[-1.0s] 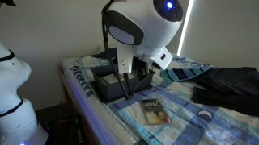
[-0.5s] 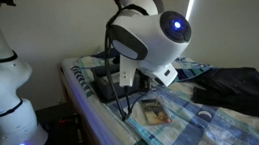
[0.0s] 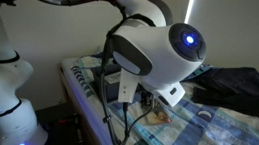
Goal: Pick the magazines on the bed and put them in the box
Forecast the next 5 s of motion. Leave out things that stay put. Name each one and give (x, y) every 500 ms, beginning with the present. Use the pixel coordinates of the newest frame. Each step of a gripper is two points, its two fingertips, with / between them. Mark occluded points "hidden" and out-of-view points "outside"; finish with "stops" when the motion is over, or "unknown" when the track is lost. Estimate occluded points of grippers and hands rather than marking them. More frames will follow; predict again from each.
gripper: (142, 102)/(142, 84) (144, 118)/(146, 96) (143, 125)/(147, 103) (147, 126)/(151, 104) (148, 127)/(152, 106) (147, 127)/(151, 106) (146, 129)/(150, 109) (148, 126)/(152, 106) (150, 121)/(154, 104) (152, 114)/(154, 109) (158, 110)/(159, 107)

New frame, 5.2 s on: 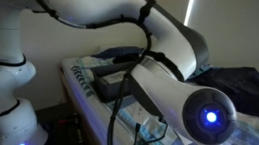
dark magazine with glossy cover: hidden hidden hidden hidden (140, 65) (133, 65) (126, 68) (118, 70) (114, 71) (114, 70) (116, 72)
gripper: (162, 107)/(163, 104) (170, 98)/(171, 95) (174, 82)/(174, 79) (170, 61)/(170, 58) (154, 50)/(154, 47) (137, 53)/(137, 50) (128, 59)/(128, 57) (122, 67)/(122, 64) (122, 67)/(121, 65) (122, 64)/(121, 62) (126, 68)/(125, 66)

